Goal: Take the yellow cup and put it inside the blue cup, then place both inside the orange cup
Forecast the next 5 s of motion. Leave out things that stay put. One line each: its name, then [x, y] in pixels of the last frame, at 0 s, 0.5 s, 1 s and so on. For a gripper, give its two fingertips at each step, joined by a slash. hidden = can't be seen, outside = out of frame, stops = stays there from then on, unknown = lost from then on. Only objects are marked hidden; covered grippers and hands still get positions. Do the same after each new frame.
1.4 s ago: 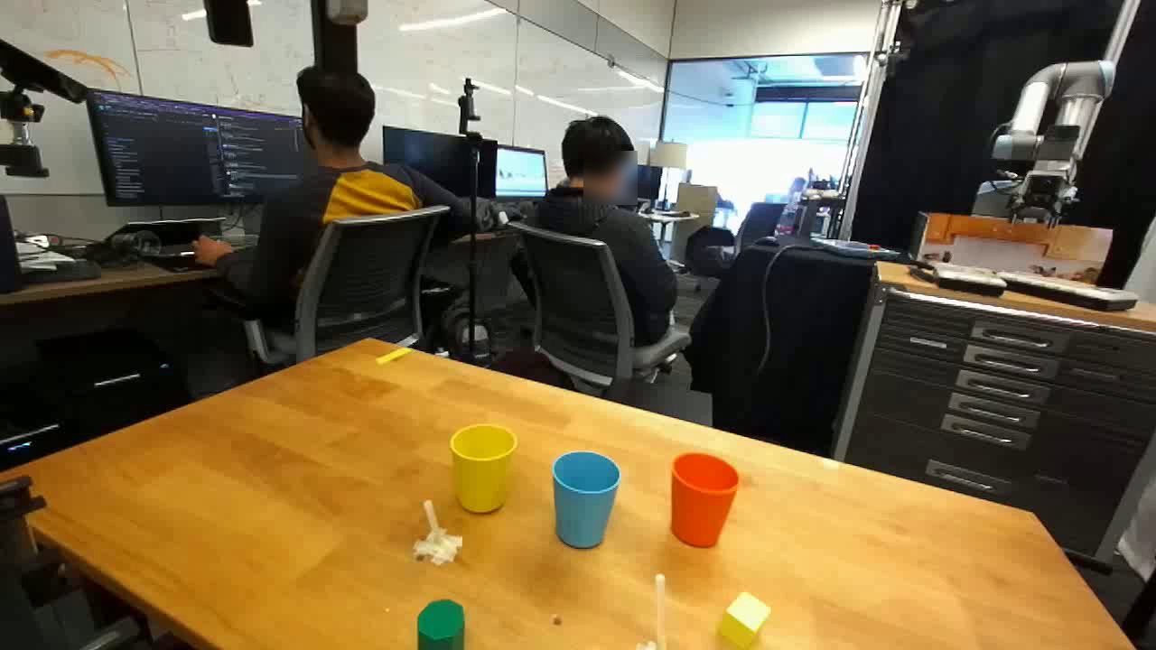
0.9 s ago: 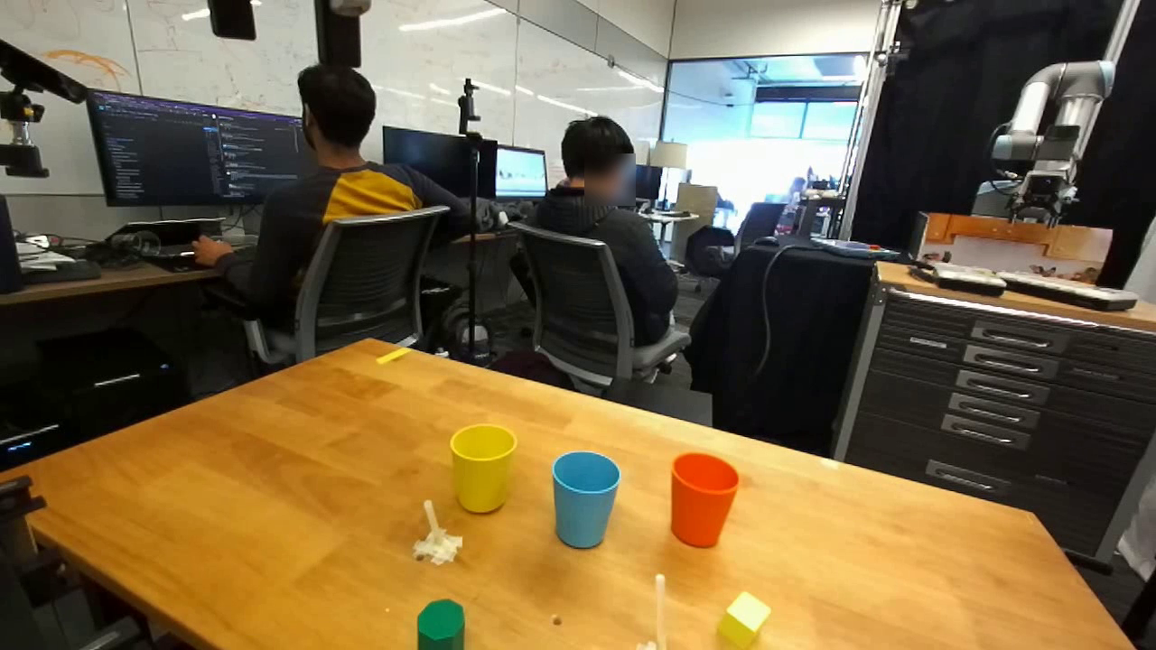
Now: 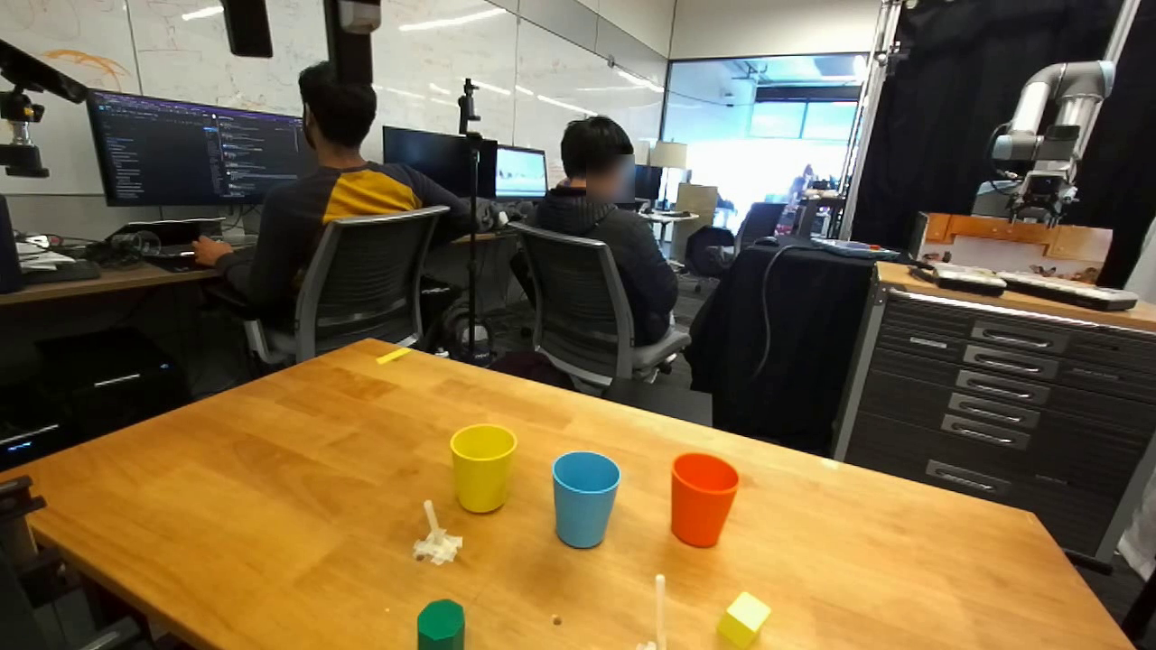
gripper: [354, 81]/[259, 59] [468, 154]/[389, 135] [528, 266]/[462, 235] [522, 313]/[465, 277] [533, 300]/[475, 266] [532, 339]/[477, 299] [515, 444]/[475, 389] [515, 483]/[481, 431] [529, 499]/[493, 451] [507, 490]/[487, 462] [494, 470]/[492, 467]

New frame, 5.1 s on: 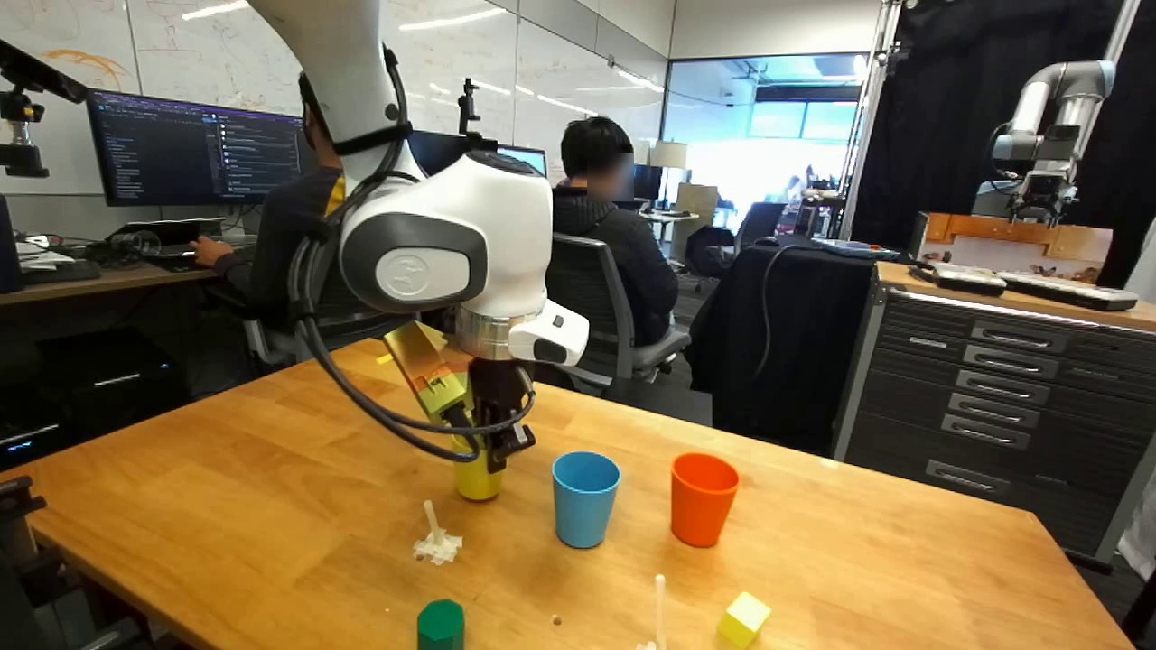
yellow cup: [477, 457] [518, 426] [560, 395] [581, 413] [601, 432] [596, 435] [591, 439] [587, 445] [583, 462] [580, 486] [576, 490]
gripper: [495, 469]/[494, 466] [532, 446]/[530, 443] [577, 409]/[575, 406] [606, 405]/[603, 402] [622, 445]/[619, 441] [602, 447]/[600, 444] [610, 433]/[608, 430] [604, 458]/[602, 455] [600, 484]/[598, 481] [603, 496]/[599, 489] [612, 504]/[589, 466]

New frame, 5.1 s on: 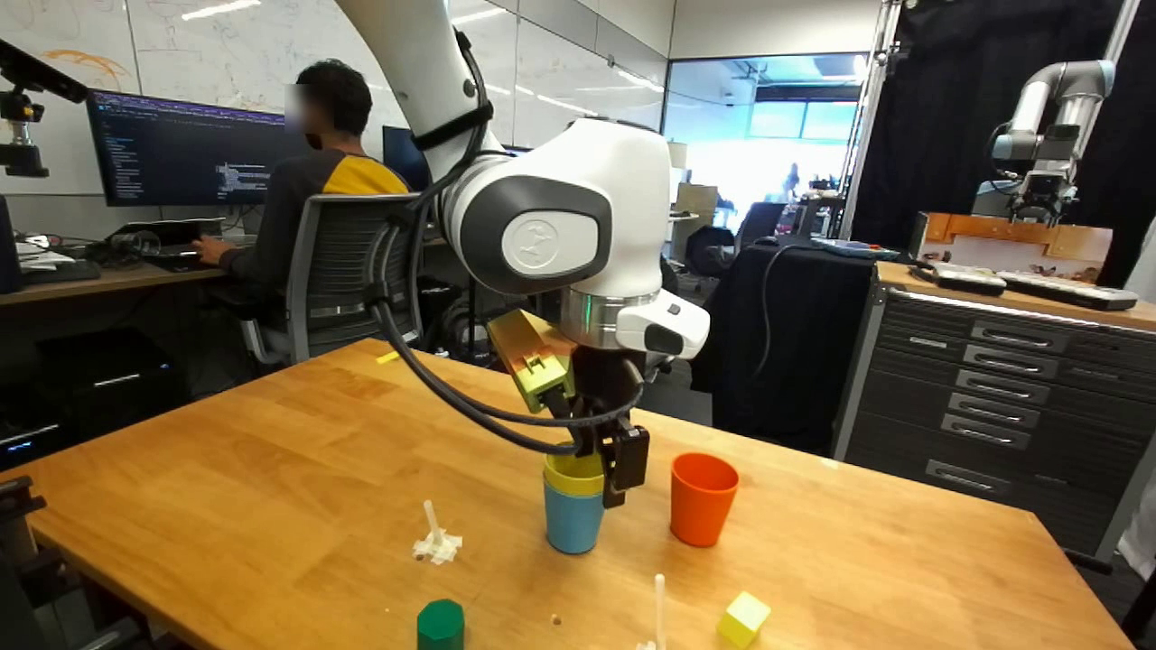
yellow cup: [574, 491] [574, 491] [573, 491] [572, 491] [572, 488] [589, 459] [636, 410] [692, 393] [720, 398] stops
blue cup: [574, 506] [574, 506] [573, 506] [572, 505] [572, 502] [589, 475] [636, 428] [692, 413] [720, 417] stops
gripper: [613, 504]/[584, 459] [607, 504]/[580, 460] [605, 517]/[576, 469] [589, 522]/[579, 503] [586, 510]/[583, 506] [597, 491]/[594, 486] [652, 431]/[649, 427] [720, 413]/[716, 409] [744, 442]/[740, 437] [746, 448]/[743, 444] [734, 421]/[731, 417]

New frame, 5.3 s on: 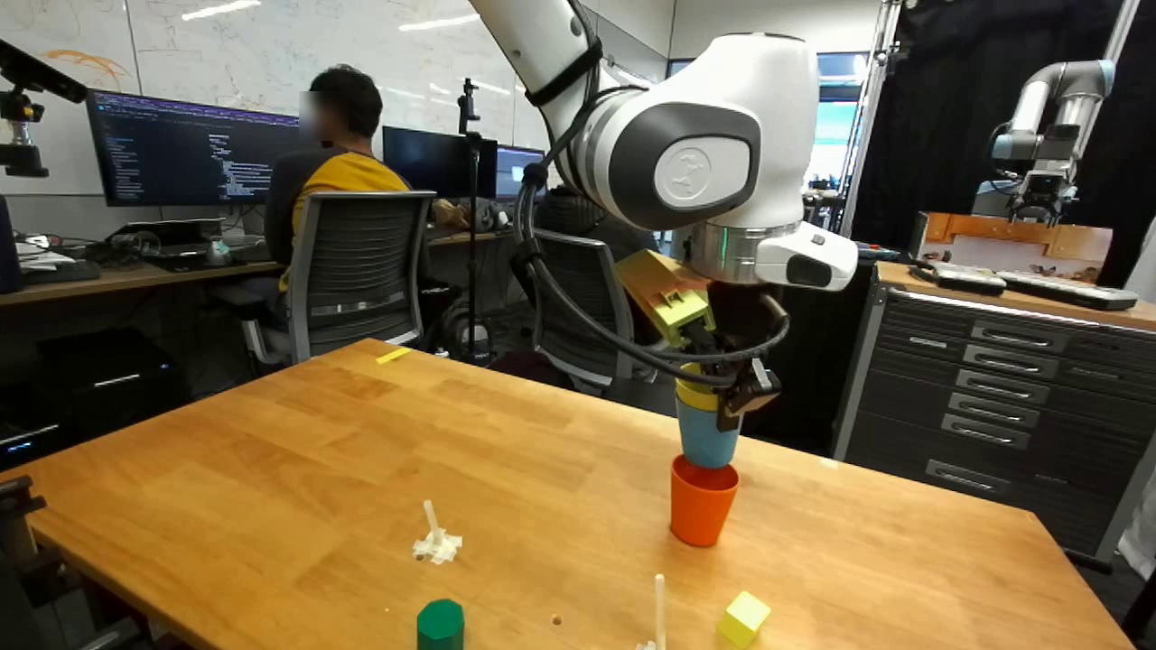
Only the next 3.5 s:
yellow cup: [708, 404] [703, 428] [695, 455] [695, 470] [699, 478] stops
blue cup: [708, 422] [703, 446] [695, 472] [694, 487] [698, 494] stops
gripper: [728, 429]/[724, 425] [721, 456]/[718, 451] [710, 482]/[707, 478] [715, 500]/[712, 495] [724, 519]/[701, 483] [732, 504]/[697, 451] [730, 428]/[692, 384] [624, 368]/[574, 327]

